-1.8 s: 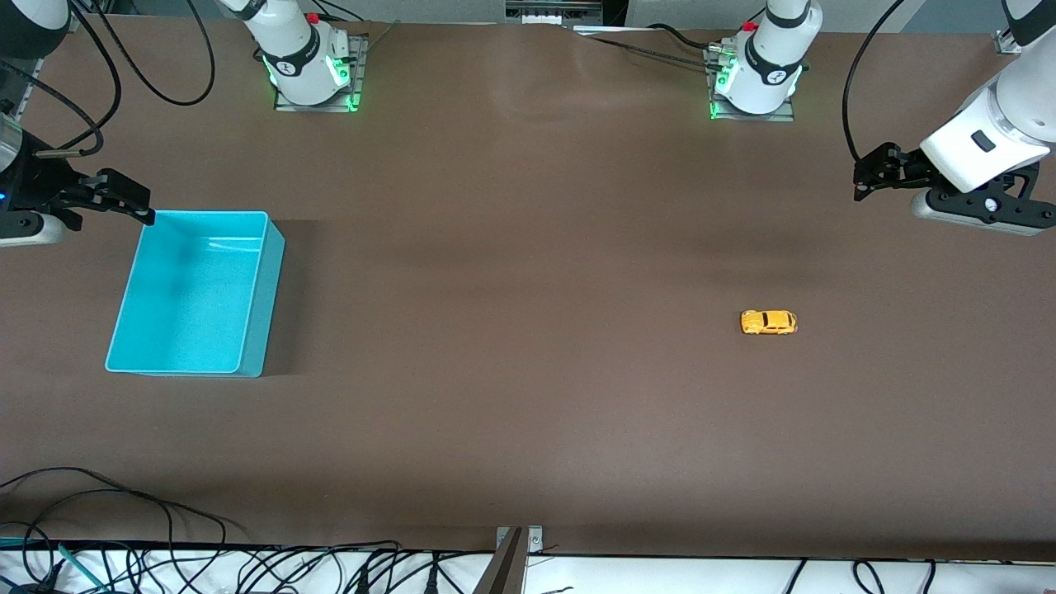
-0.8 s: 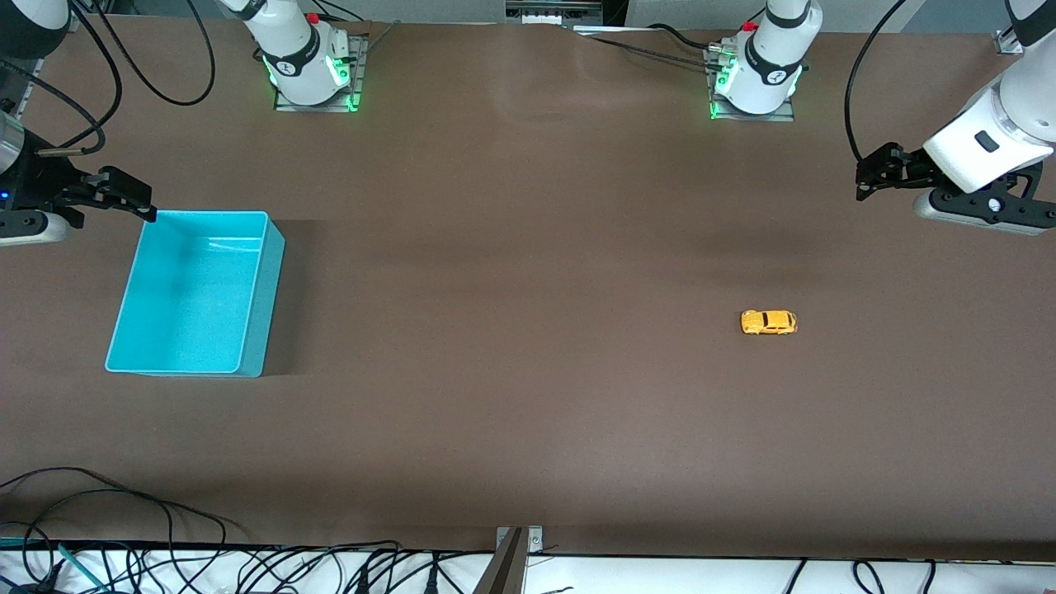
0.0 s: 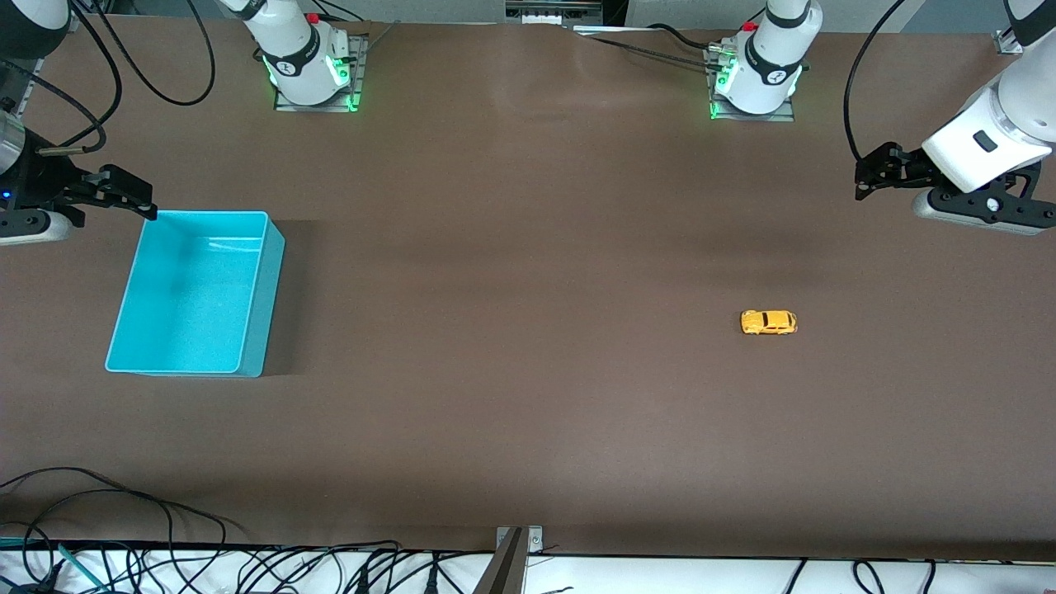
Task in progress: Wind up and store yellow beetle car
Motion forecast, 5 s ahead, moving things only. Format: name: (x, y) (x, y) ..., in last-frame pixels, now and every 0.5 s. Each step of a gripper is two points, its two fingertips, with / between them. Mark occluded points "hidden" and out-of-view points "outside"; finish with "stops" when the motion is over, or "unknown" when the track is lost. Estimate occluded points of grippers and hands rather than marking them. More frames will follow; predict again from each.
robot's left gripper: (861, 193)/(927, 204) (863, 192)/(930, 203) (866, 199)/(932, 211) (866, 200)/(932, 211) (866, 200)/(933, 211) (866, 200)/(933, 211) (866, 200)/(933, 211) (866, 200)/(932, 212) (857, 201)/(921, 218) (843, 223)/(897, 253) (808, 260)/(847, 297)

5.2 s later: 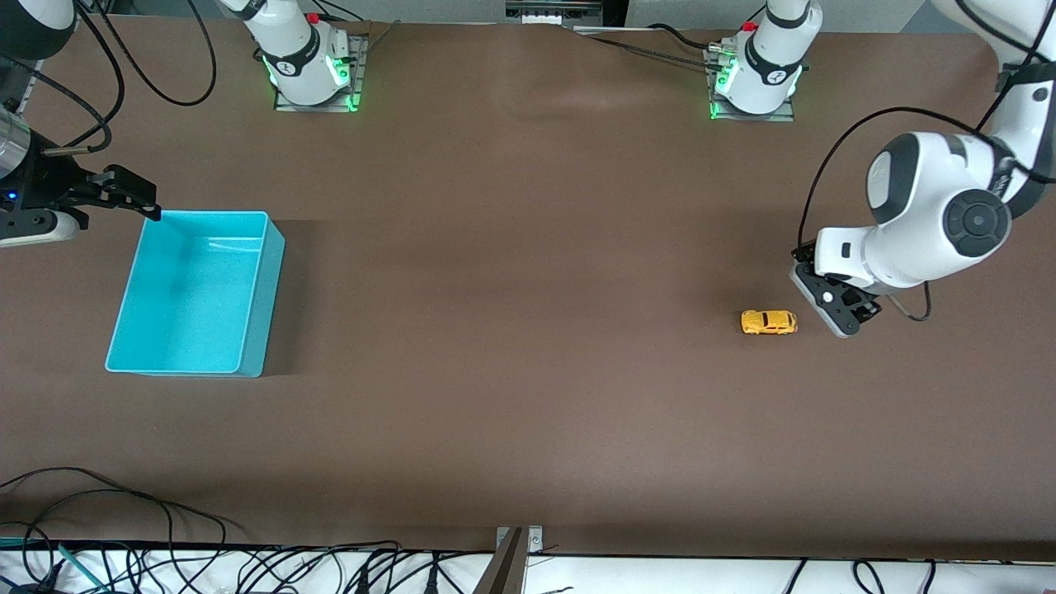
yellow beetle toy car: (769, 322) (769, 322) (769, 322) (769, 322) (768, 320) (765, 319) (779, 320) (799, 321) (827, 322) (852, 324) (863, 325)
robot's left gripper: (797, 271)/(829, 311) (784, 293)/(799, 335) (774, 301)/(784, 342) (769, 301)/(775, 336) (769, 310)/(771, 329) (765, 310)/(767, 329) (768, 310)/(769, 329) (793, 311)/(795, 331) (829, 313)/(832, 333) (856, 316)/(858, 335) (865, 317)/(868, 336)

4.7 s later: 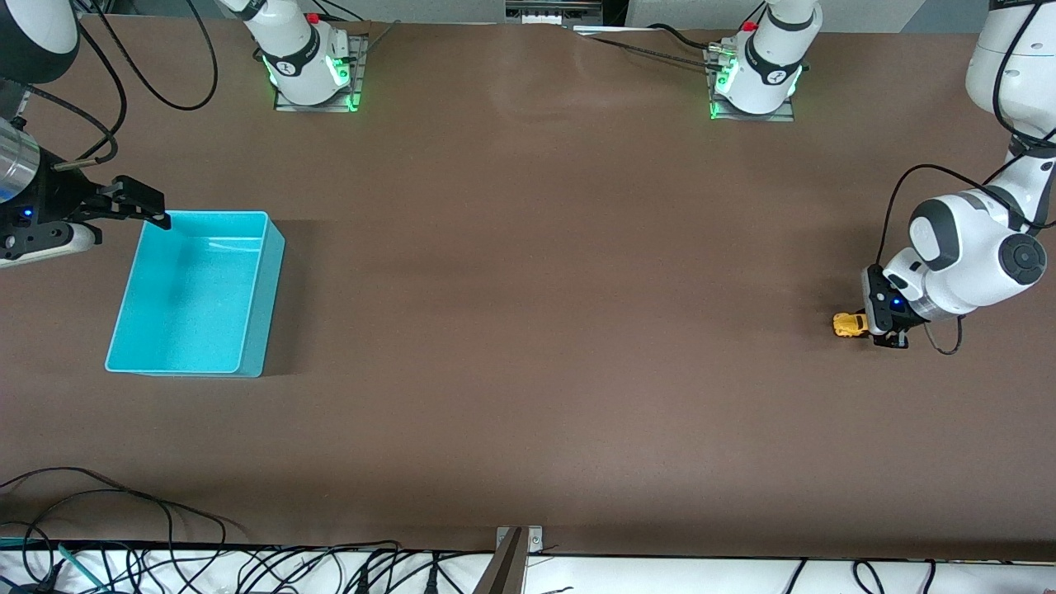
yellow beetle toy car: (860, 325) (865, 325) (815, 325) (766, 325) (581, 322) (383, 323) (315, 325) stops
robot's left gripper: (863, 316)/(866, 336) (869, 317)/(872, 336) (870, 316)/(874, 338) (878, 309)/(886, 350) (894, 294)/(903, 339) (911, 264)/(928, 312) (929, 232)/(958, 281) (903, 198)/(948, 241) (839, 180)/(897, 213) (854, 197)/(915, 224) (879, 195)/(946, 210)
robot's right gripper: (99, 238)/(163, 224) (100, 238)/(163, 224) (100, 237)/(163, 224) (100, 237)/(163, 224) (100, 237)/(162, 224) (99, 237)/(162, 224) (99, 237)/(162, 224) (104, 241)/(166, 228) (169, 278)/(225, 261) (241, 326)/(287, 295) (281, 351)/(313, 314)

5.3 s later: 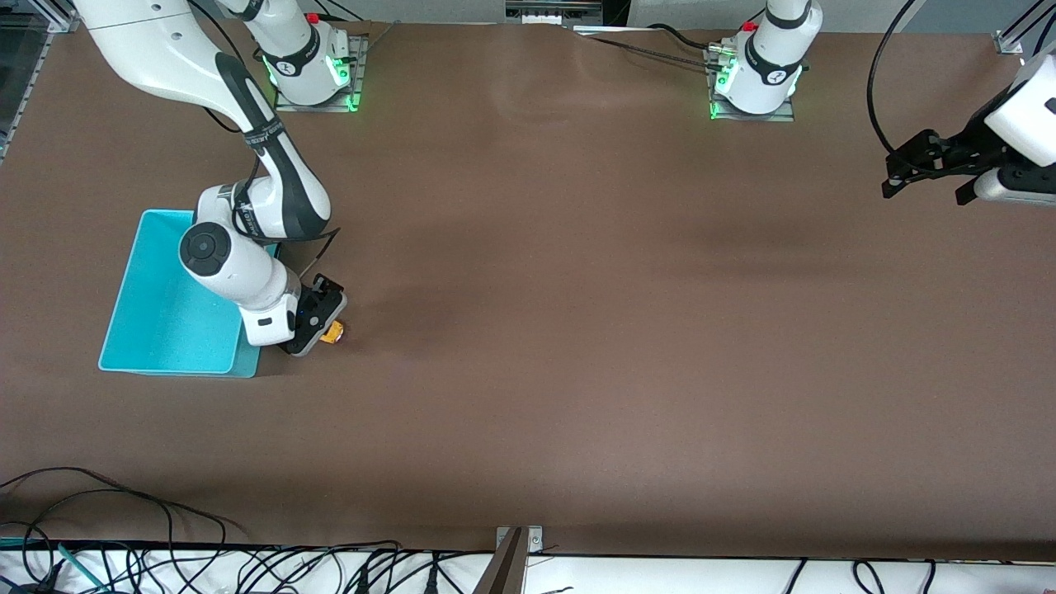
yellow beetle toy car: (315, 325) (316, 325) (317, 325) (309, 321) (301, 317) (272, 299) (229, 281) (179, 267) (176, 257) (192, 257) (195, 257)
robot's right gripper: (306, 343)/(335, 307) (302, 346)/(328, 309) (309, 343)/(333, 308) (304, 339)/(315, 320) (294, 330)/(305, 311) (284, 312)/(294, 290) (216, 296)/(220, 273) (174, 282)/(171, 261) (178, 268)/(171, 250) (196, 267)/(188, 251) (199, 266)/(192, 250)

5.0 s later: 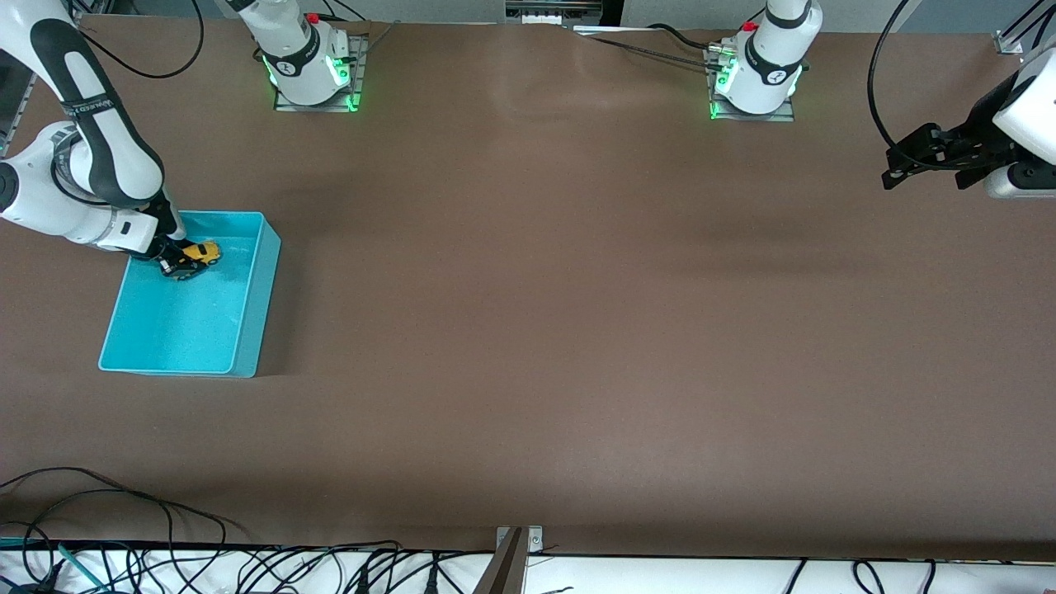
robot's right gripper: (199, 266)/(192, 250) (192, 272)/(181, 245) (172, 274)/(161, 238) (154, 280)/(151, 237) (159, 276)/(174, 227) (161, 269)/(204, 227) (141, 248)/(199, 222) (122, 229)/(186, 216) (91, 210)/(158, 200) stops

